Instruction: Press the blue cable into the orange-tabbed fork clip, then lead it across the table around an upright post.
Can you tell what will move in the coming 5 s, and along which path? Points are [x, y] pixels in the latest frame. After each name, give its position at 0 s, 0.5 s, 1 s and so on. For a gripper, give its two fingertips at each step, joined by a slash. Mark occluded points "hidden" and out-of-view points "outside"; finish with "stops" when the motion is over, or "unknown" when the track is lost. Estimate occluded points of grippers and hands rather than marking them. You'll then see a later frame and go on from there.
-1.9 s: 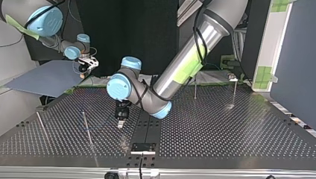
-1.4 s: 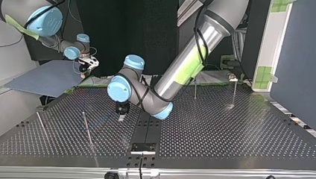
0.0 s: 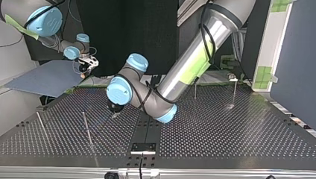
blue cable: [118, 110] [118, 110] [118, 109] [118, 108] [118, 107] [118, 107] [118, 106] [118, 105] stops
right gripper: [114, 118]/[112, 115] [113, 120]/[106, 112] [109, 119]/[102, 108] [105, 120]/[100, 109] [98, 119]/[96, 108] [92, 112]/[92, 104] [94, 111]/[94, 105] [96, 110]/[96, 107] [103, 112]/[103, 110] [106, 114]/[106, 111] [106, 114]/[106, 111]

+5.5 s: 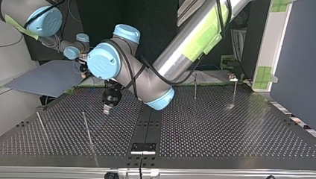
right gripper: [106, 114]/[106, 111] [106, 112]/[105, 109] [110, 112]/[109, 109] [115, 109]/[113, 104] [122, 105]/[118, 97] [132, 95]/[125, 89] [139, 87]/[133, 82] [146, 75]/[140, 71] [153, 63]/[148, 60] [162, 52]/[158, 48] [170, 41]/[167, 37]

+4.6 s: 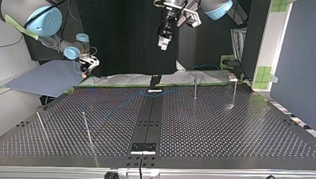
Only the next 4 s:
right gripper: [163, 49]/[159, 46] [172, 39]/[168, 35] [169, 41]/[166, 38] [168, 42]/[165, 39] stops

